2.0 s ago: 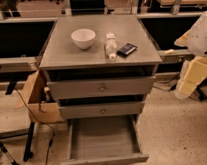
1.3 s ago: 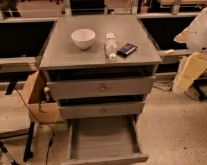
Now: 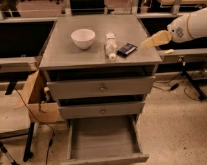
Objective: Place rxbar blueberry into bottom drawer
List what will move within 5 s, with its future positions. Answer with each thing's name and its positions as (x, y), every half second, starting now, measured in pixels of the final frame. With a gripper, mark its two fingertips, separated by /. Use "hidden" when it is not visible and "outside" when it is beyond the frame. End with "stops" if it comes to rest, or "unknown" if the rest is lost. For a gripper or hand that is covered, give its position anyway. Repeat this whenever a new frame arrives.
robot gripper with yellow fingers: (142, 46)/(144, 43) (139, 47)/(141, 44) (135, 48)/(137, 45) (129, 49)/(131, 46) (123, 51)/(125, 48) (121, 50)/(123, 47) (121, 50)/(124, 47) (120, 52)/(122, 48) (119, 54)/(120, 50) stops

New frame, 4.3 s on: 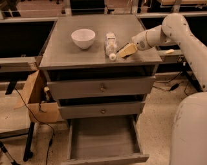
dark blue rxbar: (127, 50) (127, 50) (127, 50) (128, 49) (131, 49) (138, 47) (142, 43) (145, 40) (144, 42) (144, 48) (145, 53)
robot gripper with yellow fingers: (118, 56)/(119, 51) (118, 55)/(120, 51) (118, 54)/(121, 50) (120, 53)/(123, 49) (124, 52)/(126, 49) (131, 49)/(133, 46) (135, 46)/(140, 39) (137, 43)/(144, 32) (136, 45)/(142, 33) (137, 50)/(143, 38) (137, 56)/(144, 43)

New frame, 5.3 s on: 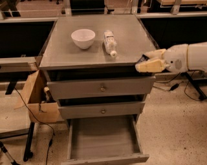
dark blue rxbar: (146, 64) (131, 87) (122, 102) (121, 105) (121, 113) (118, 123) (113, 133) (109, 141) (110, 141) (111, 140) (110, 140)
robot gripper with yellow fingers: (137, 67)/(144, 54) (123, 89)/(131, 78) (114, 103)/(123, 94) (114, 106)/(123, 96) (114, 114)/(121, 105) (113, 125)/(118, 117) (108, 135)/(113, 128) (105, 142)/(110, 137) (105, 142)/(111, 137) (106, 141)/(112, 135) (106, 140)/(113, 133)

